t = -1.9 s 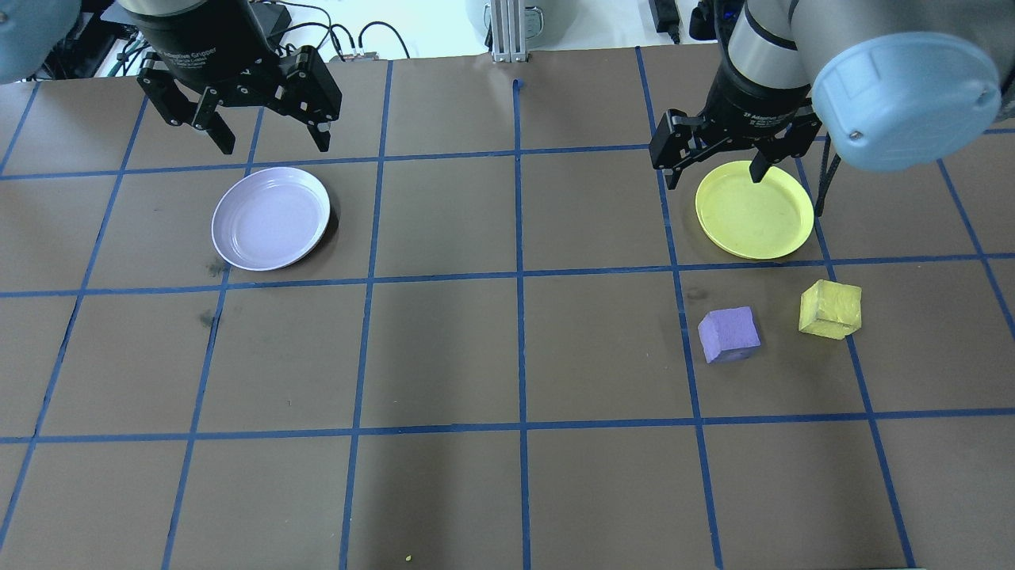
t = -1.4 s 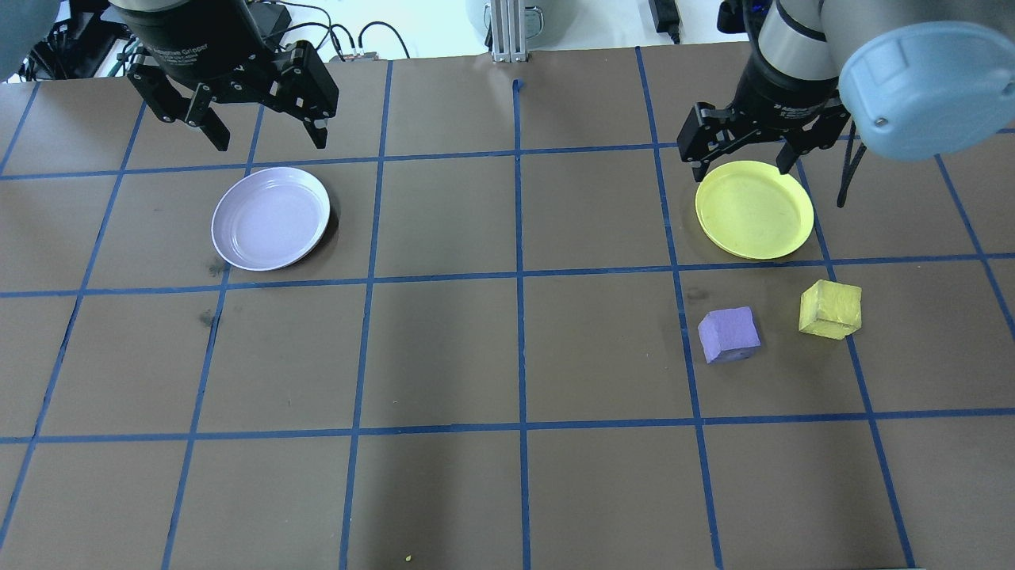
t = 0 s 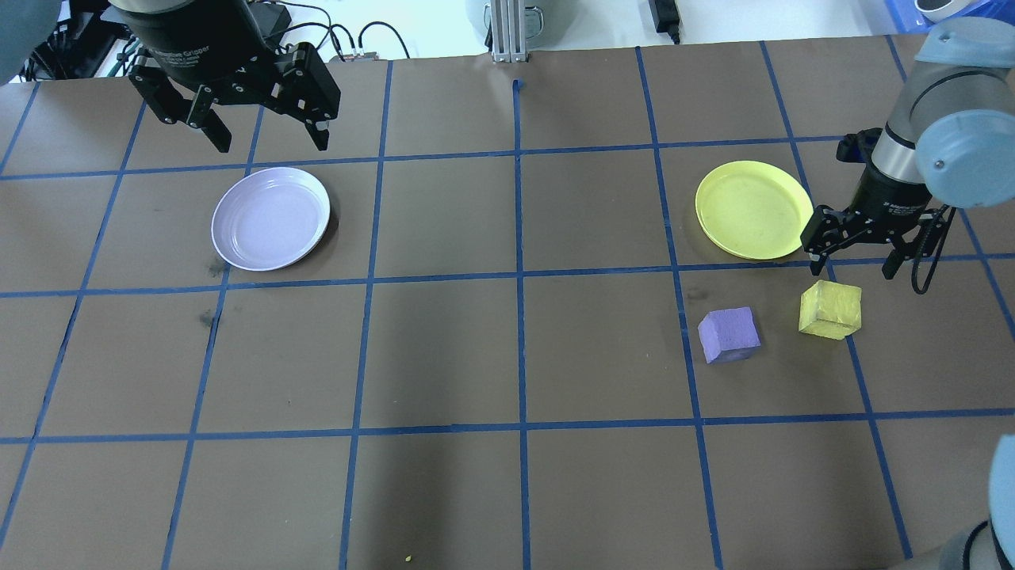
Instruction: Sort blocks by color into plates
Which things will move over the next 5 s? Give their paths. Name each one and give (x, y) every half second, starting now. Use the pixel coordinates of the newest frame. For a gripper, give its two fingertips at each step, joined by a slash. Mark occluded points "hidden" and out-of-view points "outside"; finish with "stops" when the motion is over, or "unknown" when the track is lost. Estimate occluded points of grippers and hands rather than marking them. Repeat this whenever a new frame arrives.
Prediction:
yellow block: (829, 309) (829, 309) (829, 309) (835, 284) (819, 236) (782, 190) (756, 199) (752, 204) (752, 204) hidden hidden
robot's right gripper: (817, 277)/(886, 280) (807, 293)/(872, 298) (833, 308)/(833, 308) (840, 292)/(840, 292) (828, 218)/(828, 218) (762, 183)/(797, 182) (738, 192)/(794, 191) (746, 207)/(808, 207) (712, 274)/(773, 271) (705, 324)/(764, 320) (711, 339)/(752, 337)

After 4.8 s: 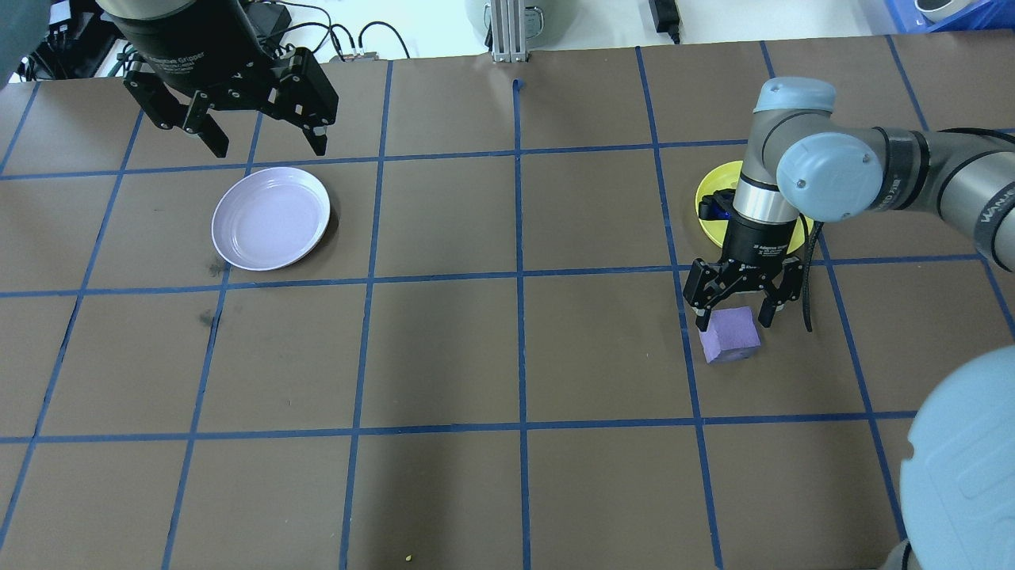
purple block: (728, 334) (728, 335) (724, 332) (695, 309) (584, 278) (482, 304) (454, 326) stops
robot's left gripper: (227, 151)/(319, 149) (226, 151)/(319, 149) (226, 151)/(319, 149) (223, 159)/(316, 158) (222, 162)/(315, 161) (219, 161)/(312, 159) (219, 161)/(312, 159) (219, 161)/(313, 159) (247, 163)/(336, 159) (305, 187)/(383, 201) (353, 246)/(414, 271)
robot's right gripper: (706, 334)/(760, 331) (730, 342)/(730, 342) (728, 342)/(728, 342) (715, 291)/(715, 291) (589, 283)/(589, 283) (470, 312)/(483, 316) (420, 315)/(478, 336) (448, 256)/(508, 280) (597, 191)/(662, 201) (730, 170)/(802, 166) (761, 173)/(843, 167)

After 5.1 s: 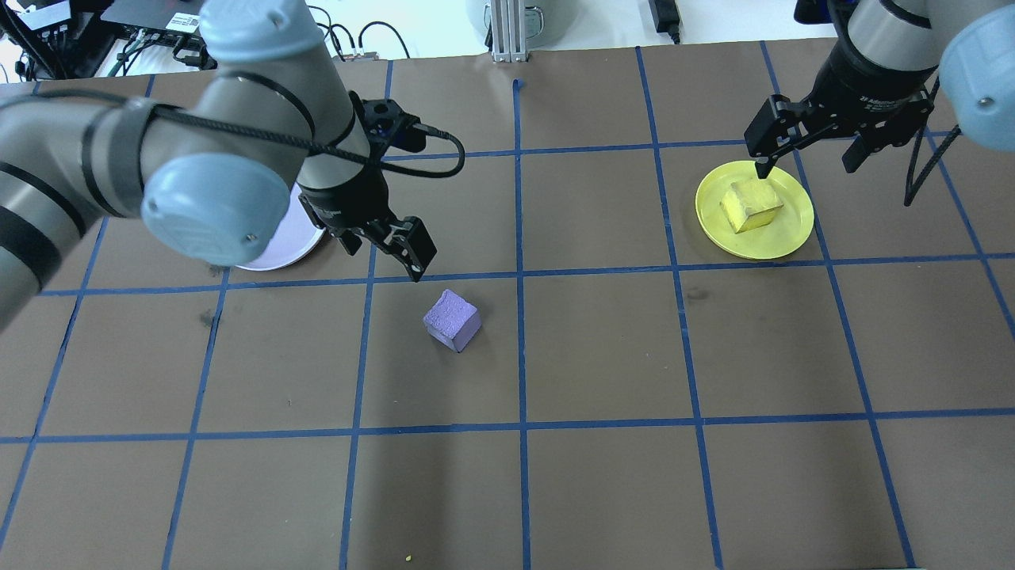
purple block: (452, 320) (452, 320) (452, 320) (452, 320) (452, 320) (452, 321) (451, 324) (416, 303) (310, 227) (263, 207) (222, 197)
robot's left gripper: (359, 253)/(419, 277) (418, 289)/(472, 311) (446, 299)/(496, 323) (446, 299)/(495, 324) (440, 298)/(486, 327) (440, 308)/(481, 334) (449, 329)/(465, 340) (417, 313)/(434, 323) (277, 213)/(298, 218) (204, 205)/(224, 206) (220, 203)/(239, 203)
robot's right gripper: (763, 173)/(845, 168) (759, 165)/(844, 169) (725, 176)/(809, 175) stops

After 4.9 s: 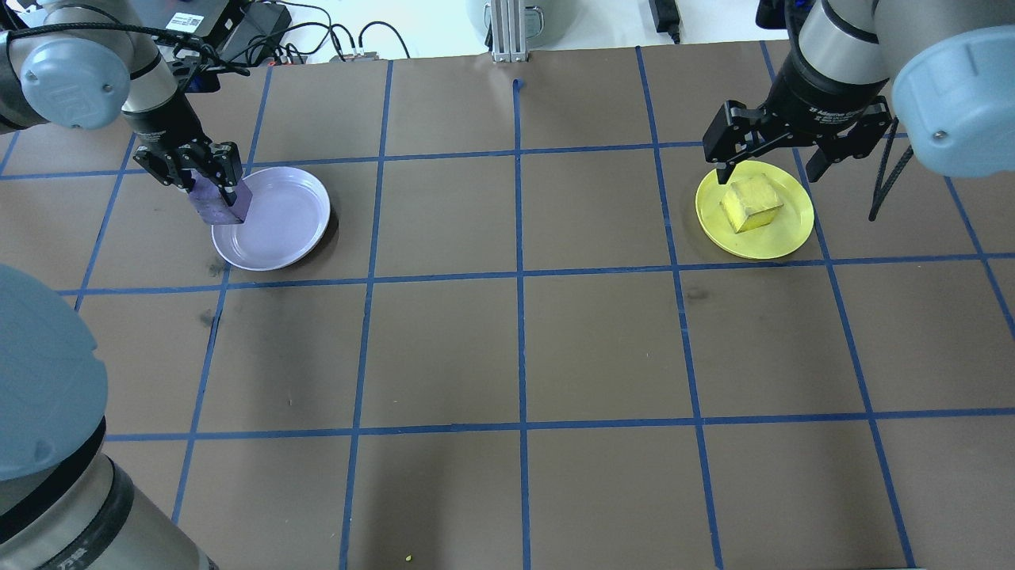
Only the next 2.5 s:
purple block: (219, 196) (244, 198) (257, 203) (251, 220) stops
robot's left gripper: (216, 203)/(235, 203) (223, 201)/(262, 199) (222, 197)/(271, 195) (218, 189)/(268, 187) (221, 158)/(281, 158) (219, 136)/(295, 137)

